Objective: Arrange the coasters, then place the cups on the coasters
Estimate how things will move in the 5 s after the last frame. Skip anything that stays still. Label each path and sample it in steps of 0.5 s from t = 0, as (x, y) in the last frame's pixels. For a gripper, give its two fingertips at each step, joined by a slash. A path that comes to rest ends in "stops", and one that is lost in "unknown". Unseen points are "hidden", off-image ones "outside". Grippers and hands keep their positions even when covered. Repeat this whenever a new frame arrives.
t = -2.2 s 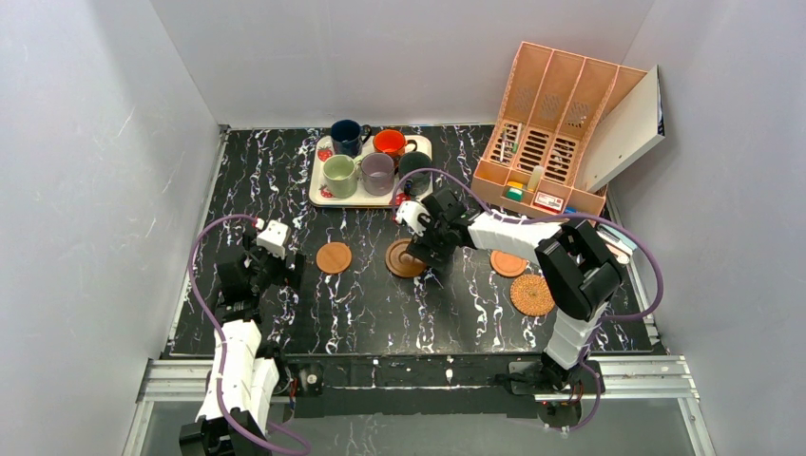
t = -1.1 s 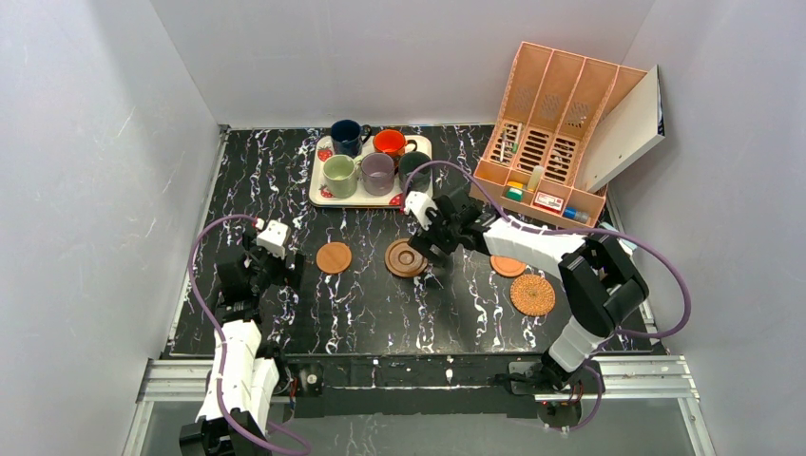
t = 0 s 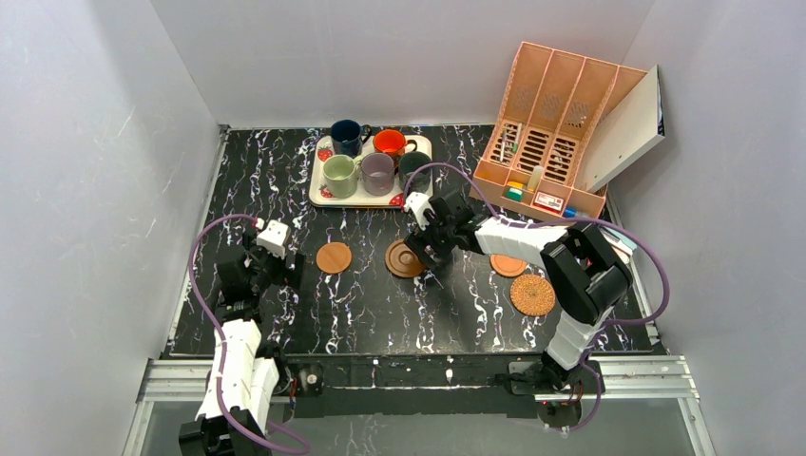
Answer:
smooth orange-brown wooden coaster: (508, 261) (508, 261) (508, 261) (508, 261) (508, 261) (508, 261) (508, 261) (499, 264) (483, 270) (477, 270) (474, 268)
robot's right gripper: (421, 260)/(440, 236) (420, 260)/(438, 236) (421, 244)/(442, 219) (462, 229)/(486, 205) (494, 230)/(523, 209) (501, 245)/(528, 225) (499, 254)/(525, 234) (485, 259)/(508, 237) (467, 268)/(488, 245) (462, 263)/(482, 239) (463, 257)/(484, 233)

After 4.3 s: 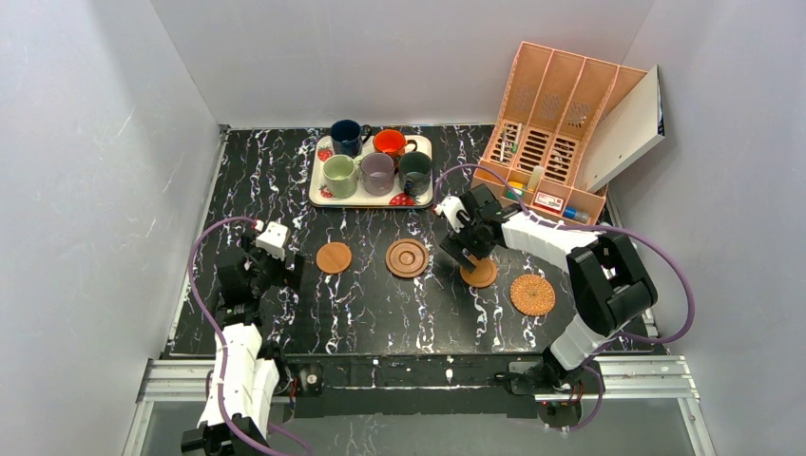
robot's right gripper: (464, 266)/(484, 242) (462, 259)/(482, 234) (465, 256)/(486, 232) (477, 257)/(499, 234) (481, 259)/(503, 236) (484, 259)/(507, 236) (487, 255)/(511, 232) (488, 253)/(511, 229) (486, 260)/(509, 236) (484, 263)/(506, 239) (482, 269)/(502, 245)

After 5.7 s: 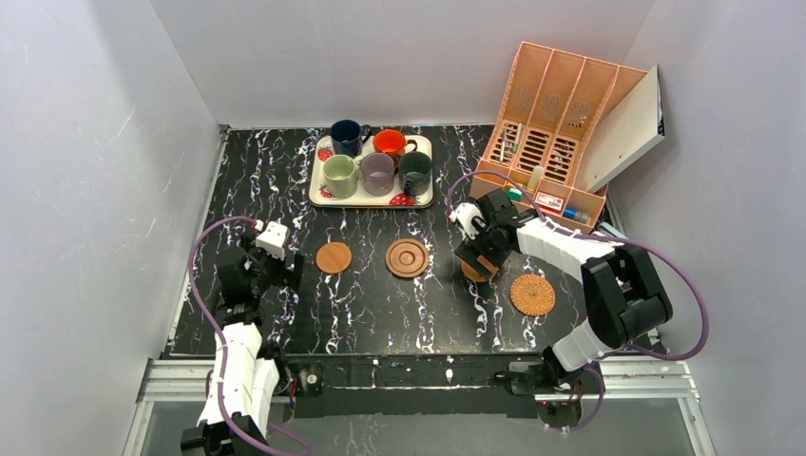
woven rattan coaster: (533, 295) (533, 295) (533, 295) (535, 285) (538, 273) stops
robot's right gripper: (480, 273)/(500, 248) (486, 255)/(508, 230) (515, 268)/(538, 240) (534, 292)/(556, 265) (541, 274)/(565, 250) (548, 262)/(574, 239) (547, 268)/(573, 245) (548, 269)/(574, 245) (544, 179)/(583, 161) (492, 160)/(525, 147) (459, 189)/(489, 171)

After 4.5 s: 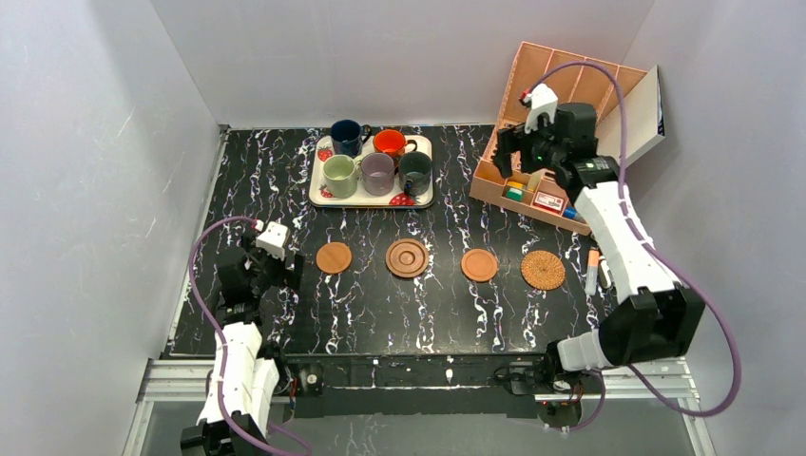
robot's left gripper: (271, 249)/(305, 262) (270, 240)/(304, 253) (283, 176)/(316, 184) (310, 178)/(342, 190) (226, 220)/(262, 232) (230, 256)/(263, 269) (235, 255)/(267, 269) (227, 244)/(261, 256) (231, 245)/(264, 256) stops
robot's right gripper: (493, 159)/(526, 147) (458, 189)/(488, 170) (467, 183)/(498, 164) stops

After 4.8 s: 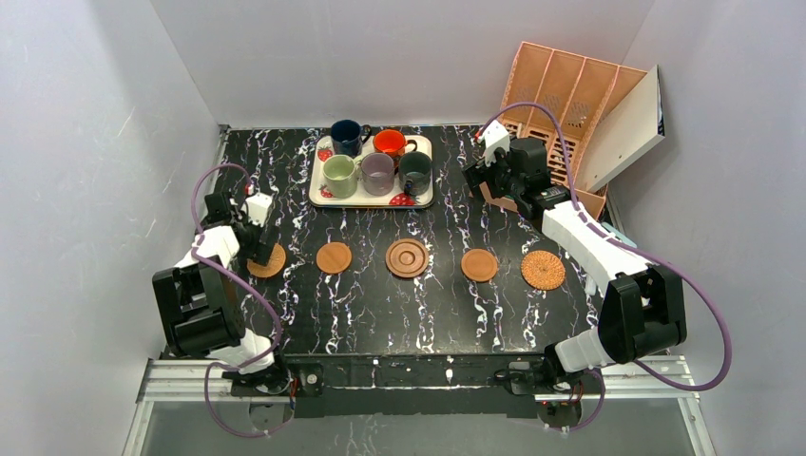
robot's left gripper: (233, 246)/(266, 258) (232, 245)/(266, 256) (249, 221)/(282, 237) (305, 228)/(330, 253) (316, 229)/(339, 255) (321, 229)/(343, 255) (325, 228)/(347, 255) (327, 227)/(349, 254) (328, 226)/(350, 253) (323, 222)/(347, 248) (299, 211)/(327, 234)

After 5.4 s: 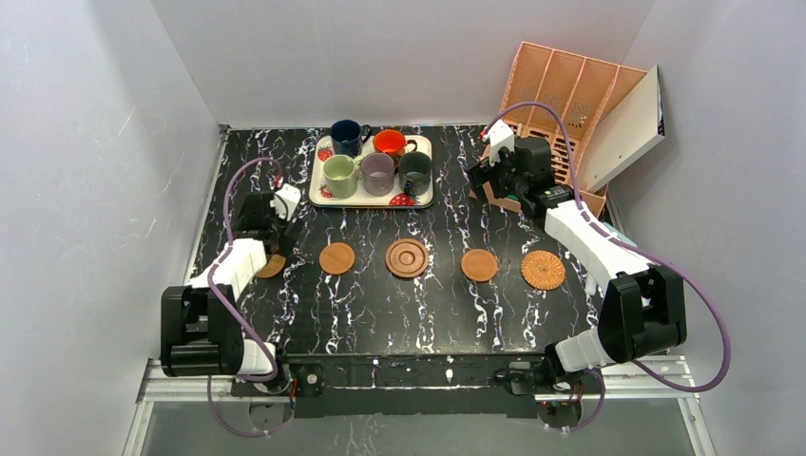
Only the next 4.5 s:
robot's left gripper: (247, 229)/(280, 243) (235, 240)/(269, 252) (236, 240)/(269, 252) (238, 239)/(272, 252) (239, 239)/(273, 252) (239, 240)/(272, 252) (237, 241)/(270, 253) (236, 231)/(270, 242) (263, 186)/(297, 200) (333, 159)/(363, 178)

